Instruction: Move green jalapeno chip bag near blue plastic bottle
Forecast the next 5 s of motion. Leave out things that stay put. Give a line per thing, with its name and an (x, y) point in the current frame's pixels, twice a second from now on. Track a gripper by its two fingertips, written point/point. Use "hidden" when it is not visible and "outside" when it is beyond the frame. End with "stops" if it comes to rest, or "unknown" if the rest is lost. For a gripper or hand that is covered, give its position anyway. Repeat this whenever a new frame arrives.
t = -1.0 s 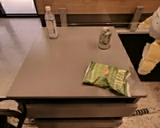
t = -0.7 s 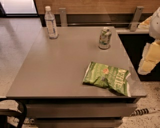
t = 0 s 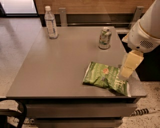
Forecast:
green jalapeno chip bag: (107, 78) (107, 78) (107, 78) (107, 78) (107, 78) (108, 78) (108, 78) (108, 69) (110, 56) (104, 38) (95, 22)
robot gripper with yellow fingers: (122, 79)/(123, 40) (109, 85)/(113, 50) (96, 91)/(102, 59) (95, 90)/(101, 63) (96, 86)/(100, 68) (97, 83)/(99, 72) (97, 82)/(99, 73) (98, 73)/(100, 65) (99, 60)/(101, 52) (94, 43)/(95, 35) (86, 28)/(88, 19)

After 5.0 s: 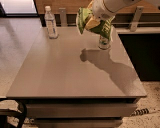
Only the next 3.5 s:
green jalapeno chip bag: (95, 22) (88, 16) (85, 16) (81, 16) (78, 22) (75, 27) stops
robot gripper with yellow fingers: (86, 28)/(88, 19) (80, 22)/(81, 13) (77, 22)/(79, 14) (74, 22)/(75, 16) (71, 27)/(72, 20) (69, 31)/(70, 25) stops

